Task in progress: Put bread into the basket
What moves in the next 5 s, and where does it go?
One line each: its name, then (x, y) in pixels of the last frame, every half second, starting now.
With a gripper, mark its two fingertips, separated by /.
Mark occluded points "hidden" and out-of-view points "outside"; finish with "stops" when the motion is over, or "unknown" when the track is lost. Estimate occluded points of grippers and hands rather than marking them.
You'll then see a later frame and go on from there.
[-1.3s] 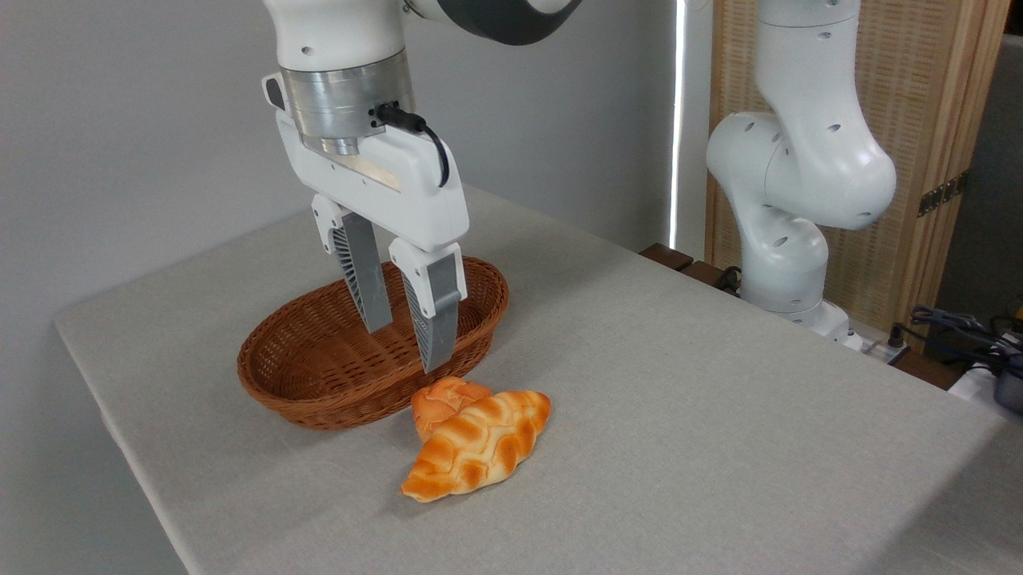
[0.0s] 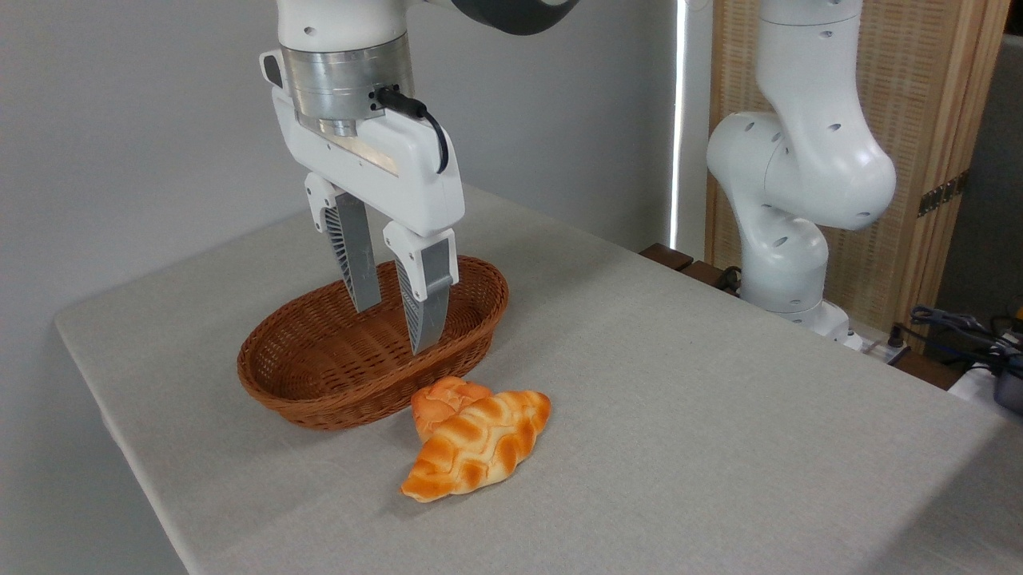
long golden croissant bread: (476, 444) (476, 444) (476, 444) (476, 444) (476, 444) (477, 445) (479, 447) (481, 454) (482, 458) (434, 436) (398, 413)
robot gripper: (363, 311)/(419, 353) (367, 313)/(423, 355) (370, 315)/(427, 357) (392, 335)/(449, 378) (437, 383)/(490, 427) (460, 414)/(513, 461) (464, 422)/(515, 471) (465, 433)/(513, 480) (473, 442)/(504, 475) (430, 422)/(454, 448) (393, 392)/(415, 417)

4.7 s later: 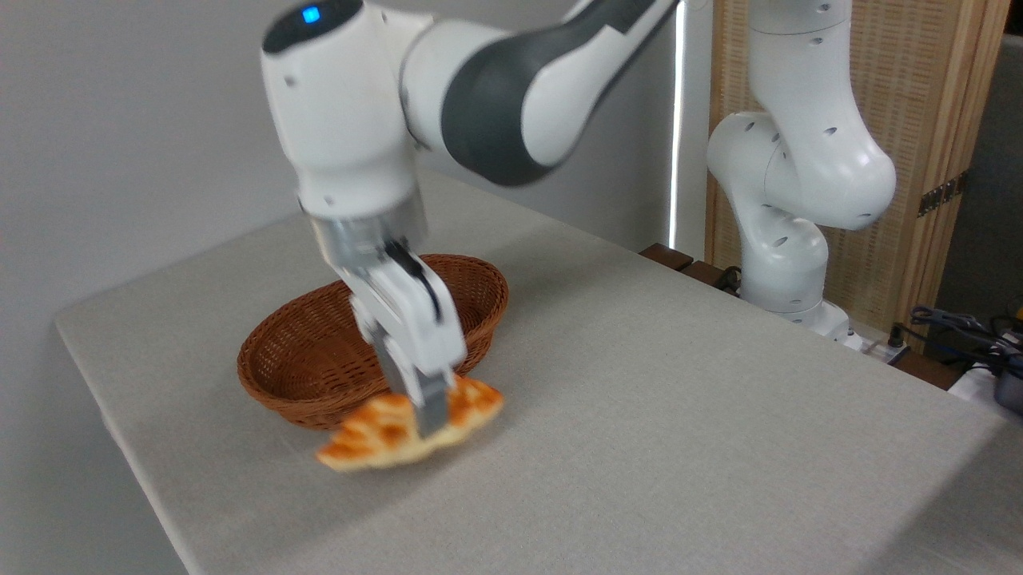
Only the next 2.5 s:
long golden croissant bread: (409, 425) (390, 404) (371, 384) (357, 368) stops
robot gripper: (408, 410)/(430, 436) (382, 379)/(404, 404) (357, 348)/(379, 372) (333, 321)/(357, 348) (312, 320)/(355, 359) (294, 340)/(356, 382)

